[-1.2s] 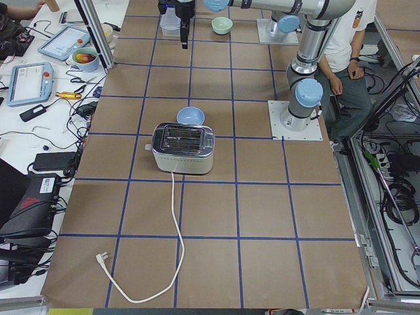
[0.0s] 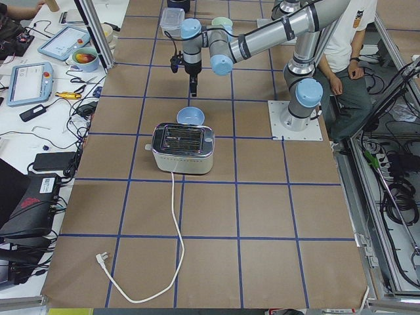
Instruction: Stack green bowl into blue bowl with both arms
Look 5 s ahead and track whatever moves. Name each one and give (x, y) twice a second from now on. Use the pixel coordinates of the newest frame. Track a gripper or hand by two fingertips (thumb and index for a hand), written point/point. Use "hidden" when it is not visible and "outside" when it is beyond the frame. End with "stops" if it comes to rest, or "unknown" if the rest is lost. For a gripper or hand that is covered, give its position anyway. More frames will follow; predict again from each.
blue bowl: (190, 117) (190, 117) (190, 103) (190, 87) (190, 73) (191, 68) (192, 64) stops
green bowl: (222, 26) (222, 26) (222, 26) (222, 26) (222, 26) (222, 26) (222, 26) (211, 26) (199, 29) (190, 45) (189, 54)
left gripper: (194, 96)/(194, 92) (190, 114)/(190, 109) (189, 101)/(190, 97) (190, 82)/(190, 79) (190, 66)/(190, 64) (188, 60)/(188, 57) (185, 54)/(186, 51) (182, 54)/(183, 50) (180, 54)/(180, 50) (183, 53)/(183, 50) (184, 53)/(185, 50)
right gripper: outside outside outside outside (219, 12)/(218, 9) (221, 16)/(221, 14) (224, 21)/(224, 18) (214, 21)/(214, 19) (203, 24)/(203, 22) (195, 40)/(195, 38) (193, 47)/(194, 44)
hand on the right: (349, 75)/(353, 79) (349, 75)/(353, 79) (349, 75)/(353, 79) (349, 75)/(353, 79) (349, 75)/(353, 79) (349, 75)/(353, 79) (349, 75)/(353, 79) (349, 74)/(353, 79) (350, 74)/(353, 79) (349, 74)/(353, 78) (353, 64)/(355, 69)

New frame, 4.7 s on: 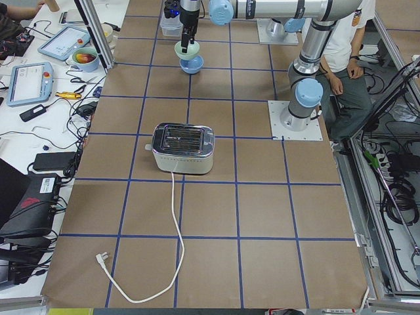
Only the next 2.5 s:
green bowl: (187, 50) (190, 55) (192, 59) stops
right gripper: (192, 45)/(192, 43) (193, 49)/(195, 45) (193, 49)/(195, 45) (189, 38)/(191, 35) stops
hand on the right: (348, 73)/(352, 78) (354, 59)/(356, 65) (359, 49)/(358, 55) outside outside outside

